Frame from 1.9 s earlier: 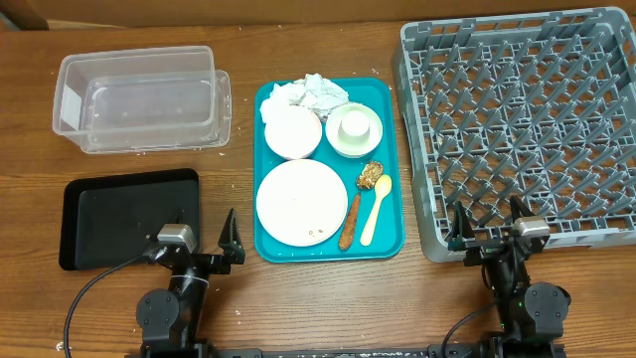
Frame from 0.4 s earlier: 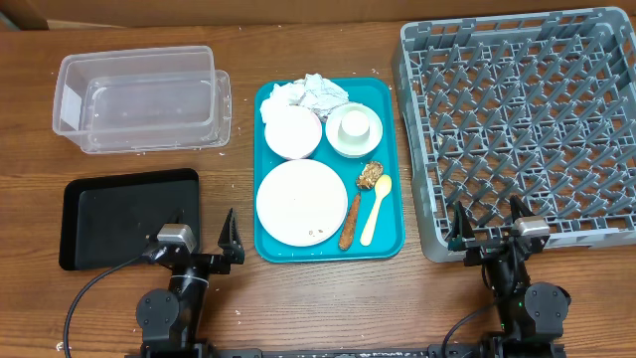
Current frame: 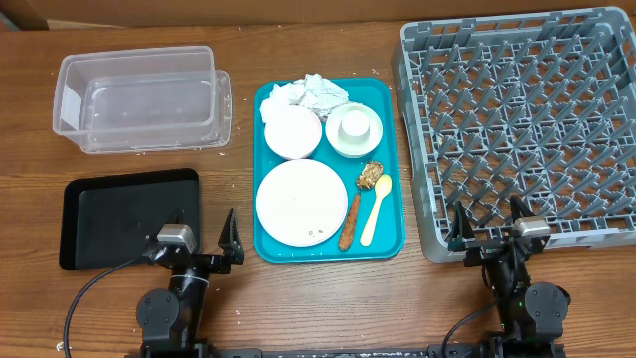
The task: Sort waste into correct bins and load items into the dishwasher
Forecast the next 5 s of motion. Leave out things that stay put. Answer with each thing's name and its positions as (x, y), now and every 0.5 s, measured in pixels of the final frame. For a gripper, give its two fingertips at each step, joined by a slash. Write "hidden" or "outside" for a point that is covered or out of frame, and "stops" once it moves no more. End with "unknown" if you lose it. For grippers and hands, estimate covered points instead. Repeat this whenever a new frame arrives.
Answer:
robot's left gripper: (182, 210)/(231, 210) (182, 210)/(231, 210) (182, 210)/(231, 210) (182, 210)/(231, 210) (218, 212)/(249, 215) (218, 206)/(255, 220) (243, 160)/(278, 165) (295, 173)/(345, 184) (293, 155)/(343, 164) (312, 167)/(360, 171) (325, 175)/(371, 177)

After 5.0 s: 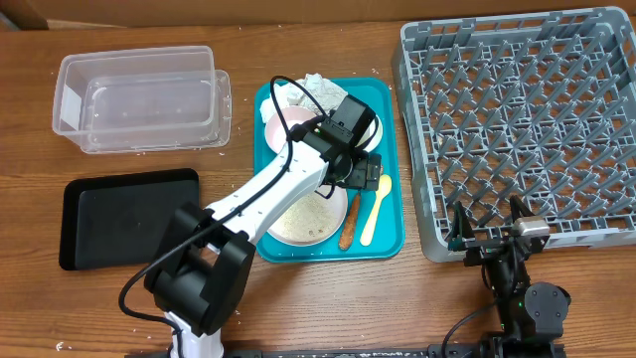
large white plate: (301, 202) (301, 202) (301, 202) (302, 202) (300, 196) (298, 192) (295, 191) (285, 195) (264, 184) (228, 181) (188, 181)
white rice: (303, 209) (303, 209) (303, 209) (304, 209) (302, 205) (300, 201) (296, 200) (286, 204) (265, 192) (229, 189) (190, 190)
small pale pink bowl: (293, 132) (293, 132) (293, 132) (293, 132) (293, 128) (293, 121) (293, 117) stops
robot's left gripper: (325, 175)/(371, 177) (320, 182)/(354, 181) (325, 186)/(352, 185) (326, 190)/(348, 190) (340, 189)/(342, 189) (341, 189)/(341, 189) (337, 190)/(338, 190) (327, 195)/(327, 195) (310, 190)/(310, 190) (271, 171)/(272, 171) (220, 160)/(220, 160)

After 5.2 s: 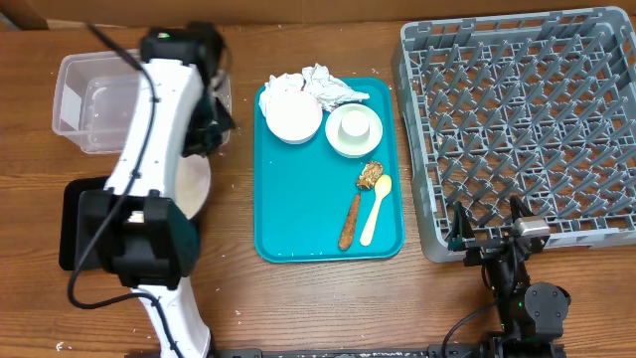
large white plate: (172, 181) (166, 185) (162, 187) (159, 189) (144, 188) (146, 182) (153, 176) (160, 171) (164, 173) (164, 169) (177, 171)
white rice: (174, 190) (163, 196) (157, 204) (153, 212) (146, 220) stops
robot's left gripper: (205, 157)/(206, 157) (188, 152)/(188, 152) (183, 149)/(184, 148) (172, 145)/(172, 145) (146, 148)/(147, 148) (144, 141)/(144, 141) (147, 136)/(147, 136) (155, 142)/(155, 142) (154, 143)/(154, 142) (154, 140)/(154, 140) (168, 141)/(168, 141)

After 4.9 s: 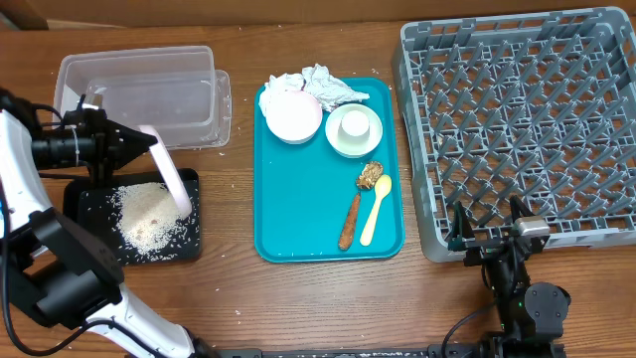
large white plate: (167, 172) (220, 166) (254, 174) (274, 173) (284, 179) (288, 185) (291, 188) (294, 192) (300, 199) stops
robot's left gripper: (159, 142)/(159, 141) (221, 141)/(221, 141) (286, 158)/(286, 158) (312, 167)/(312, 167) (325, 178)/(325, 178) (330, 181)/(331, 181) (334, 191)/(335, 192) (335, 196)/(341, 197) (335, 191)/(342, 192) (307, 148)/(336, 150) (220, 105)/(273, 104)

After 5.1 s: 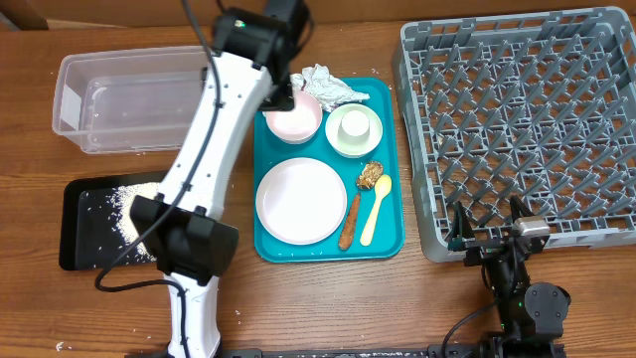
robot's left gripper: (211, 104)/(264, 102) (182, 118)/(230, 97) (274, 87)/(323, 87) (324, 84)/(371, 91) (327, 93)/(372, 101) (337, 95)/(381, 106) (334, 107)/(378, 122) (332, 109)/(377, 121) (333, 117)/(375, 127) (336, 118)/(376, 128) (331, 106)/(377, 116)

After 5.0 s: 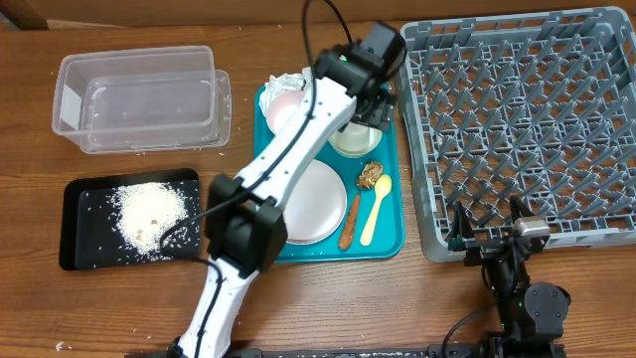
robot's left gripper: (329, 104)/(376, 114) (306, 120)/(347, 122) (339, 171)/(384, 185) (330, 197)/(373, 210) (330, 208)/(372, 222) (340, 209)/(374, 220) (333, 220)/(365, 231) (342, 216)/(369, 226) stops

